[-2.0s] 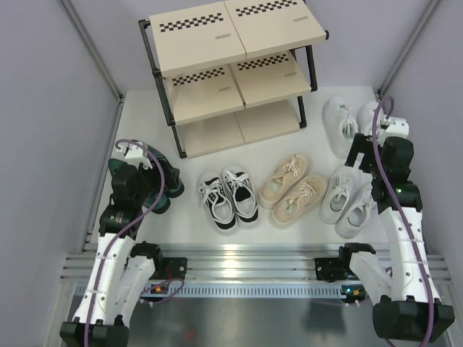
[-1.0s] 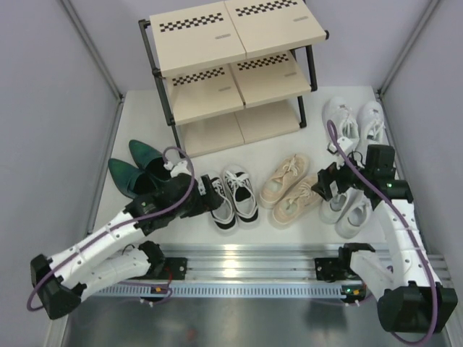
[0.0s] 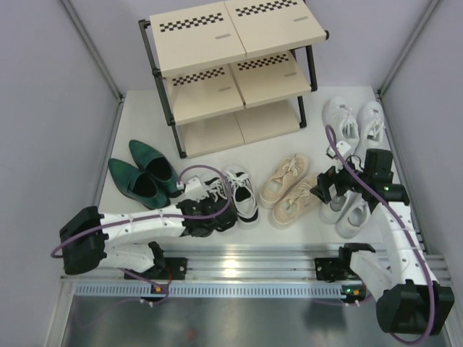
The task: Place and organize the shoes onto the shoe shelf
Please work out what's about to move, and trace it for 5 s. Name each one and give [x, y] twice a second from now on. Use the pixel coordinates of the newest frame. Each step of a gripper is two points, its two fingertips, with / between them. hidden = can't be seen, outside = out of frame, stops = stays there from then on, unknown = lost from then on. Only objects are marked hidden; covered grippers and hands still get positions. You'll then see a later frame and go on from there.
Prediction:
black and white sneaker: [218, 202] [215, 193] [203, 163] [203, 147] [202, 140] [201, 133] [200, 134] [200, 135] [200, 137] [203, 141] [203, 141]
left gripper: [221, 210]/[233, 218] [217, 202]/[227, 207] [195, 172]/[205, 175] [193, 156]/[203, 158] [194, 149]/[203, 150] [193, 142]/[203, 145] [193, 135]/[204, 139] [191, 127]/[205, 136] [196, 142]/[209, 152] [206, 155]/[217, 160] [211, 152]/[220, 153]

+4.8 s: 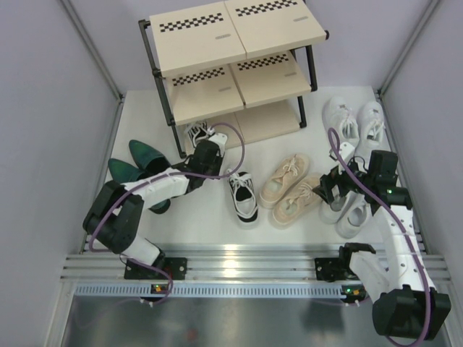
black and white sneaker: [205, 144] [202, 137] [200, 135] [197, 130] stops
black and white sneaker: [242, 195] [242, 195] [242, 195] [242, 195] [242, 195] [242, 195] [241, 195] [236, 189] [236, 182] [238, 177] [240, 165]
left gripper: [211, 155]/[221, 156] [210, 148]/[220, 148] [208, 145]/[219, 146] [206, 142]/[217, 143] [202, 156]/[221, 169] [216, 177]/[235, 198] [229, 196]/[237, 204] [225, 193]/[232, 199] [228, 188]/[234, 193] [233, 182]/[238, 186] [212, 170]/[235, 178]
right gripper: [313, 189]/[328, 202] [313, 189]/[328, 202] [313, 189]/[328, 202] [313, 189]/[328, 202] [314, 190]/[329, 204] [314, 190]/[330, 204] [313, 192]/[329, 206] [275, 191]/[293, 195] [248, 187]/[261, 189] [249, 179]/[258, 183] [251, 168]/[259, 172]

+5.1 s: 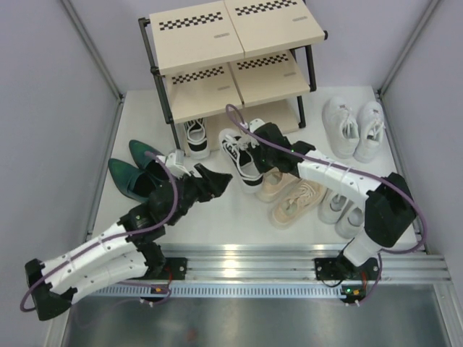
black and white sneaker: [241, 160] [229, 143] [235, 134] [232, 130] [231, 130] [233, 134] [232, 134] [232, 133] [228, 130] [228, 130] [225, 125]
left gripper: [200, 165]/[232, 176] [188, 186]/[176, 212] [187, 189]/[175, 215] [188, 190]/[176, 215] [189, 191]/[176, 216] [190, 192]/[176, 217] [190, 195]/[176, 219] stops
right gripper: [251, 163]/[259, 168] [242, 146]/[250, 148] [248, 142]/[255, 142] [242, 138]/[249, 138] [236, 136]/[245, 137] [232, 138]/[244, 143] [231, 144]/[245, 155] [229, 149]/[245, 167] [227, 146]/[243, 163] [233, 147]/[244, 154] [232, 141]/[241, 147]

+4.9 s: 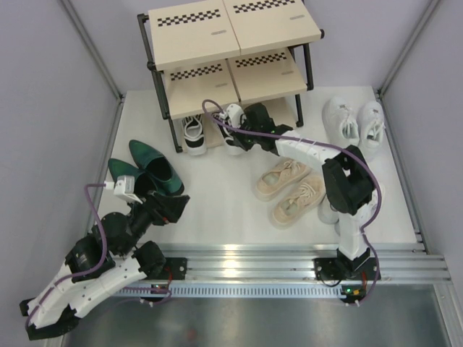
black and white sneaker: [226, 126] [216, 116] [219, 114] [216, 121] [214, 119] stops
right gripper: [233, 142]/[242, 148] [222, 132]/[232, 140] [224, 130]/[233, 138] [217, 141]/[226, 149] [214, 140]/[223, 147] [211, 140]/[219, 148] [210, 140]/[219, 148] [208, 141]/[218, 150] [207, 142]/[217, 150] [203, 144]/[217, 155] [211, 154]/[229, 167]

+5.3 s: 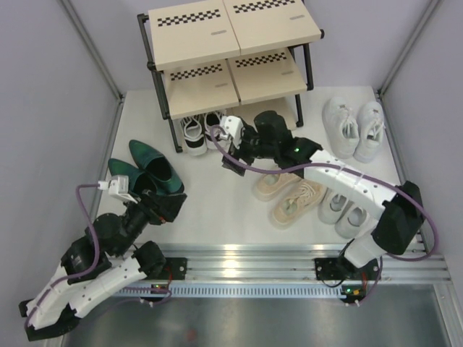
left gripper: [187, 194]/[172, 221] [200, 189]/[189, 213] [194, 193]/[182, 216] [189, 195]/[177, 219] [187, 195]/[176, 219] [187, 195]/[175, 219] [187, 195]/[175, 220] [187, 196]/[175, 220] [187, 196]/[174, 220] [190, 196]/[177, 219] [196, 195]/[183, 218]
right gripper: [224, 163]/[242, 174] [251, 149]/[265, 158] [224, 148]/[237, 150] [208, 146]/[219, 145] [210, 143]/[219, 144] [213, 141]/[221, 144] [213, 141]/[222, 146] [213, 142]/[222, 147] [208, 142]/[218, 152] [231, 149]/[245, 161] [265, 160]/[281, 169]

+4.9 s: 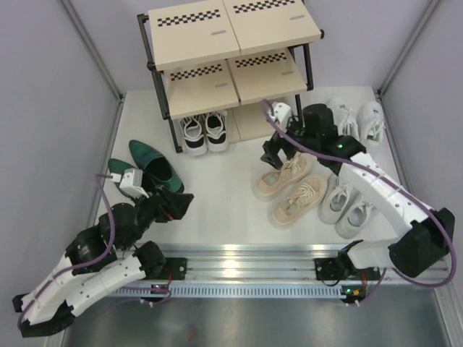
beige sneaker: [284, 177] [284, 177] [282, 178] [275, 172] [268, 177] [271, 190] [270, 193] [267, 196] [262, 197] [261, 199] [260, 201]
left gripper: [193, 195]/[181, 218] [217, 197]/[202, 217] [216, 201]/[201, 220] [229, 201]/[211, 219] [239, 196]/[218, 215] [239, 195]/[218, 215] [240, 192]/[220, 212] [241, 190]/[223, 207] [235, 189]/[225, 200] stops
right gripper: [262, 158]/[279, 168] [283, 173]/[295, 176] [281, 181]/[290, 179] [284, 171]/[289, 172] [280, 172]/[284, 175] [281, 180]/[285, 183] [280, 184]/[284, 187] [282, 183]/[284, 192] [290, 172]/[287, 199] [291, 185]/[295, 218] [285, 198]/[289, 222]

